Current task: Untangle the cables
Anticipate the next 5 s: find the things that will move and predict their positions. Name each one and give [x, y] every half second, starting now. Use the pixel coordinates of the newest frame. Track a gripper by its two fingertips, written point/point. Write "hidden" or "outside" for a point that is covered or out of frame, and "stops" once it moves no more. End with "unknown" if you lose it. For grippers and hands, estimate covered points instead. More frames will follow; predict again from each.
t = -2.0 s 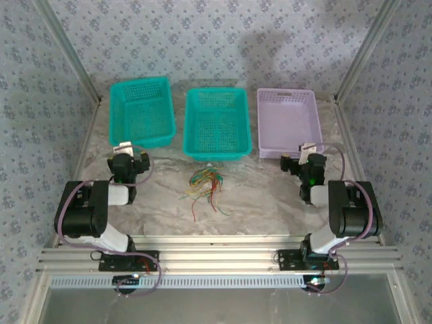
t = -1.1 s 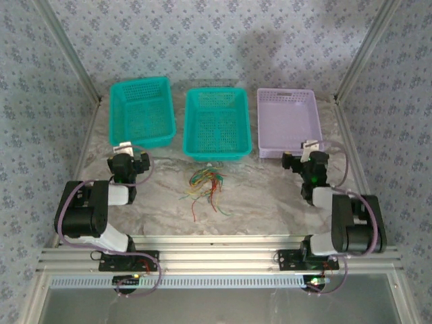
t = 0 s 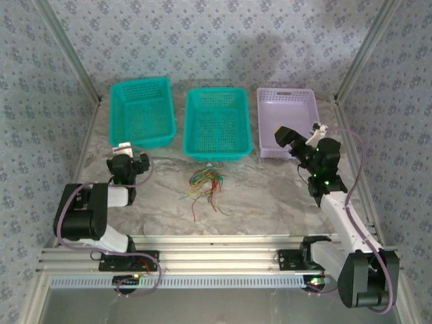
red cable: [212, 185] [212, 185] [212, 185] [212, 185] [212, 185] [212, 185] [212, 185] [212, 185] [212, 186] [214, 184] [221, 180]
yellow cable: [205, 182] [205, 182] [205, 182] [205, 182] [205, 182] [205, 182] [206, 182] [206, 183] [206, 183] [209, 184] [217, 181]
yellow cable: [203, 185] [203, 185] [203, 185] [203, 185] [203, 185] [203, 185] [204, 185] [204, 185] [204, 186] [207, 187] [214, 185]
green cable: [207, 179] [207, 179] [207, 179] [207, 179] [207, 179] [207, 179] [207, 179] [207, 179] [208, 179] [211, 178] [221, 177]
robot's left gripper: [117, 158]/[140, 153] [98, 155]/[122, 143] [106, 161]/[127, 146] [137, 183]/[157, 170] [163, 191]/[184, 183] [182, 195]/[202, 188] [190, 194]/[201, 189] [192, 195]/[196, 193] [192, 195]/[193, 194] [183, 194]/[184, 194] [178, 188]/[178, 188]
robot's right gripper: [278, 128]/[292, 137] [267, 133]/[282, 140] [236, 153]/[256, 151] [210, 185]/[229, 180] [208, 177]/[224, 174] [211, 173]/[224, 172] [213, 176]/[223, 175] [215, 175]/[222, 174] [219, 174]/[219, 174] [225, 170]/[226, 170] [243, 170]/[244, 170]

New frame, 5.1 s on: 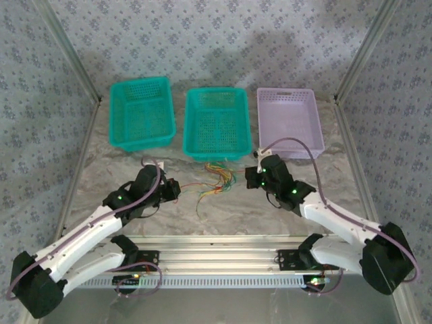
red cable: [222, 179] [232, 180] [242, 182] [249, 183] [254, 183] [264, 181] [244, 180] [242, 175] [248, 169] [248, 169] [250, 177]
red cable: [205, 184] [211, 182] [215, 188] [215, 190] [214, 189] [212, 187] [205, 186] [210, 187] stops
yellow cable: [219, 180] [224, 179] [216, 181] [214, 184] [214, 184] [215, 183] [205, 181] [209, 181] [209, 182] [210, 182] [220, 177]
yellow cable: [215, 184] [218, 184] [209, 186] [206, 189] [205, 190] [205, 188] [202, 186] [206, 188] stops
green cable: [223, 176] [230, 176] [222, 178] [221, 180] [219, 180] [219, 178] [209, 178] [214, 179] [213, 180] [213, 180] [222, 177]
green cable: [217, 185] [223, 183] [216, 184] [214, 186] [213, 186] [212, 184] [205, 186] [208, 187] [208, 188] [209, 188] [216, 184]
robot's left gripper: [177, 186]/[177, 186] [176, 184]/[176, 184] [171, 185]/[172, 185] [166, 187]/[167, 187] [163, 188]/[164, 188] [162, 187]/[163, 187] [167, 186]/[168, 185] [179, 186]/[180, 186] [179, 187]/[180, 187] [180, 189]/[181, 188] [177, 185]/[178, 185]
robot's right gripper: [248, 169]/[248, 169] [266, 172]/[267, 172] [292, 174]/[292, 174] [310, 177]/[310, 178] [326, 176]/[327, 176] [340, 173]/[341, 173] [297, 171]/[303, 174] [253, 169]/[269, 169] [227, 180]/[242, 179] [222, 179]/[230, 179] [246, 163]/[246, 163]

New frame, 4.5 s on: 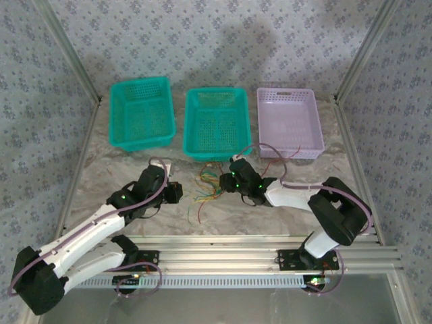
red cable: [248, 169] [250, 177] [251, 185] [253, 193] [250, 193] [247, 193] [244, 192] stops
yellow cable: [210, 182] [220, 177] [229, 173] [239, 168] [245, 162] [251, 157] [252, 154] [232, 164] [218, 170] [212, 174] [211, 175]
green cable: [213, 180] [222, 177] [230, 174] [239, 171] [248, 163] [257, 155] [260, 152] [242, 173] [224, 180] [215, 181] [211, 184]
green cable: [209, 188] [216, 184] [223, 181] [229, 178] [229, 174] [229, 171] [229, 170] [232, 178] [229, 183] stops
robot's left gripper: [180, 189]/[181, 188] [177, 185]/[178, 185] [165, 177]/[166, 177] [156, 179]/[157, 179] [151, 182]/[152, 182] [157, 186]/[158, 186] [157, 190]/[159, 190] [155, 180]/[171, 175] [172, 170]/[189, 166] [192, 172]/[207, 168] [197, 171]/[212, 164]
robot's right gripper: [222, 179]/[229, 179] [247, 163]/[247, 163] [281, 163]/[281, 163] [298, 159]/[299, 160] [306, 149]/[306, 149] [306, 137]/[306, 137] [311, 128]/[311, 128] [277, 132]/[278, 132] [245, 147]/[245, 146] [233, 152]/[233, 152] [232, 157]/[232, 157]

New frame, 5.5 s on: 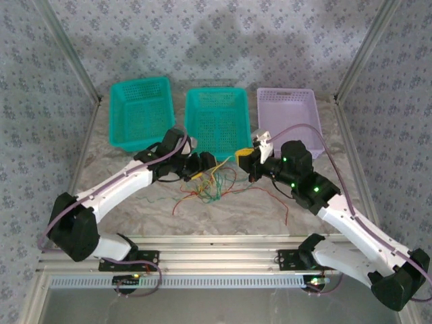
yellow cable: [213, 175] [213, 175] [213, 174] [217, 171] [228, 169] [236, 173] [226, 174] [209, 175] [200, 175] [196, 173] [196, 171]
green cable: [214, 184] [214, 183] [215, 182] [210, 179] [195, 176] [177, 173] [169, 165] [171, 160] [175, 158] [179, 158] [180, 157]
green cable: [228, 186] [228, 186] [228, 186] [228, 185] [229, 186] [229, 187] [225, 187] [221, 188] stops
robot's left gripper: [202, 173]/[215, 165] [209, 170]/[216, 165] [214, 168]/[216, 166] [212, 167]/[212, 167] [181, 159]/[181, 159] [161, 154]/[161, 154] [155, 141]/[155, 141] [154, 131]/[154, 131] [161, 129]/[161, 129] [170, 128]/[170, 128] [170, 128]/[170, 128]
robot's right gripper: [236, 155]/[236, 154] [235, 153]/[235, 152] [234, 153]/[234, 153] [238, 151]/[238, 151] [272, 147]/[272, 147] [290, 151]/[290, 152] [274, 155]/[274, 155] [255, 155]/[266, 154] [216, 171]/[226, 161] [194, 181]/[203, 169] [194, 170]/[200, 163]

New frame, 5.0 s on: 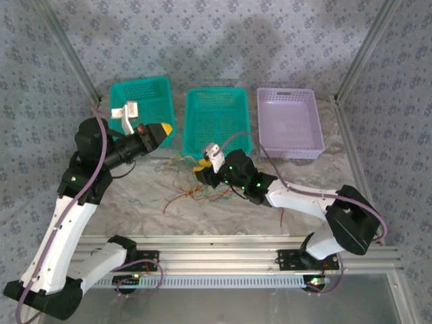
yellow cable: [196, 171] [223, 147] [262, 146] [273, 124] [281, 99] [288, 77] [319, 61] [313, 88] [298, 122] [290, 130] [288, 128]
yellow cable: [204, 188] [208, 187] [212, 185] stops
green cable: [180, 157] [167, 153] [148, 142] [139, 127] [139, 124] [143, 125] stops
green cable: [219, 188] [223, 186] [227, 185] [230, 185] stops
robot's left gripper: [170, 128]/[170, 128] [159, 126]/[159, 126] [147, 114]/[147, 114] [131, 103]/[131, 103] [134, 103]/[134, 103] [140, 110]/[143, 108] [137, 109]/[148, 102] [138, 103]/[158, 91] [137, 126]/[158, 116] [140, 142]/[162, 134] [148, 154]/[170, 147]
robot's right gripper: [194, 169]/[200, 163] [231, 149]/[231, 148] [270, 131]/[270, 131] [284, 103]/[284, 103] [295, 84]/[295, 84] [305, 58]/[306, 58] [332, 38]/[333, 38] [316, 76]/[316, 76] [304, 96]/[304, 96] [295, 118]/[298, 119] [292, 109]/[306, 114]

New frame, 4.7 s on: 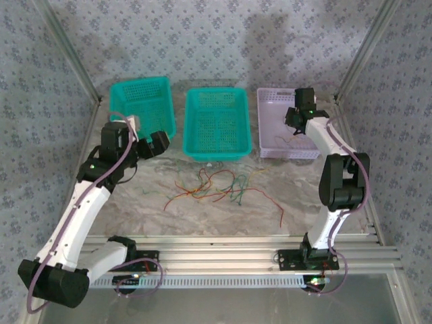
green cable: [231, 187] [231, 187] [231, 187] [231, 187] [231, 187] [231, 187] [231, 187] [231, 187] [231, 187] [228, 183] [222, 178]
robot's left gripper: [142, 146]/[164, 138] [150, 157]/[172, 150] [157, 167]/[179, 161] [186, 187]/[208, 188] [203, 189]/[224, 191] [214, 190]/[235, 194] [216, 194]/[236, 198] [220, 194]/[236, 198] [227, 194]/[234, 196] [231, 193]/[231, 193] [223, 168]/[223, 168]
robot's right gripper: [293, 118]/[300, 121] [287, 108]/[302, 113] [251, 164]/[266, 164] [257, 185]/[271, 186] [259, 201]/[274, 201] [260, 197]/[270, 197] [260, 195]/[269, 195] [262, 196]/[266, 195] [263, 196]/[264, 196] [263, 195]/[263, 195] [272, 190]/[272, 190]

